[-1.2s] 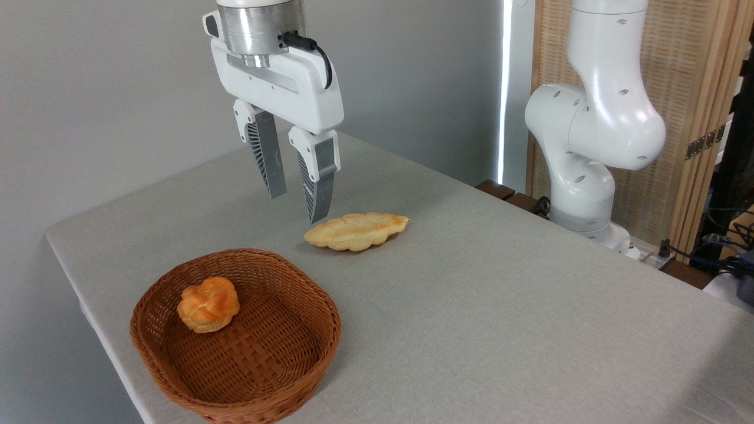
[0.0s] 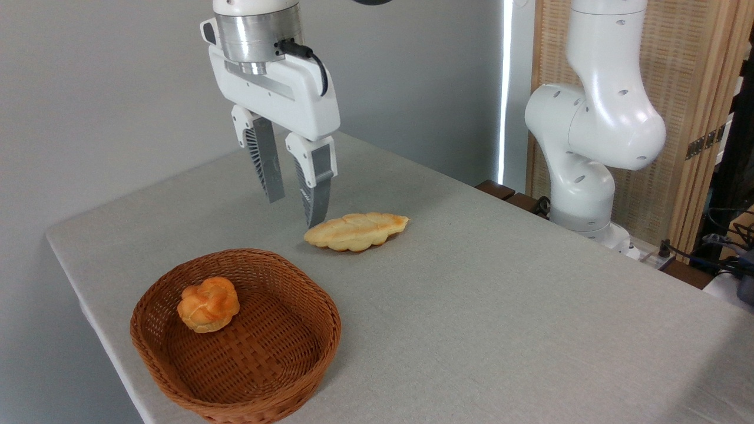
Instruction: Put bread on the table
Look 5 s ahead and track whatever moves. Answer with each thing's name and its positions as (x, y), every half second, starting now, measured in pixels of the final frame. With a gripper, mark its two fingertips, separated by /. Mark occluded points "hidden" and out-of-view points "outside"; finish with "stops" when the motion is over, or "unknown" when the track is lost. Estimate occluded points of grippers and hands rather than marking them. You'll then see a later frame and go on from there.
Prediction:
round orange bread roll: (209, 304) (209, 304) (209, 304) (209, 304) (209, 304) (209, 304) (209, 304) (209, 304) (209, 303) (205, 291) (222, 273)
robot gripper: (276, 200)/(315, 225) (231, 210)/(264, 243) (202, 231)/(230, 268) (196, 257)/(220, 292) (199, 284)/(218, 316) (203, 290)/(220, 320) (203, 290)/(219, 316) (203, 294)/(217, 314) (205, 297)/(215, 309) (201, 284)/(210, 294) (217, 263)/(226, 274)

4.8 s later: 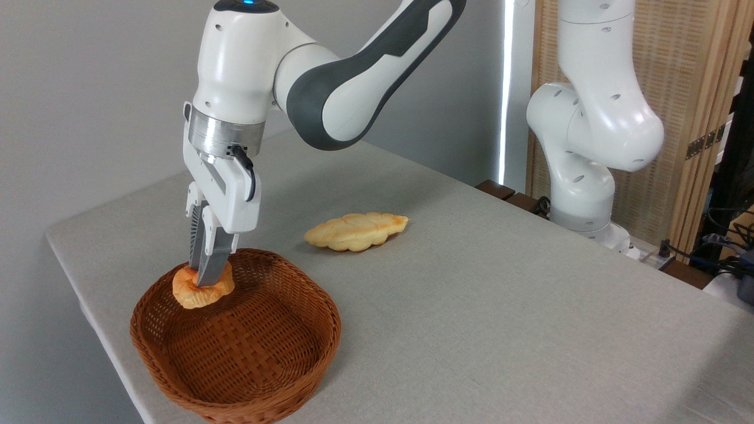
round orange bread roll: (203, 283) (251, 260) (299, 237) (383, 243) (390, 264) (399, 264) (408, 265) stops
robot gripper: (198, 273)/(206, 284) (245, 249)/(256, 259) (292, 224)/(305, 233) (376, 228)/(389, 241) (382, 233)/(398, 249) (371, 218)/(393, 239) (360, 203)/(389, 230) (330, 197)/(363, 223) (295, 193)/(331, 216) (269, 190)/(307, 212) (274, 192)/(313, 219)

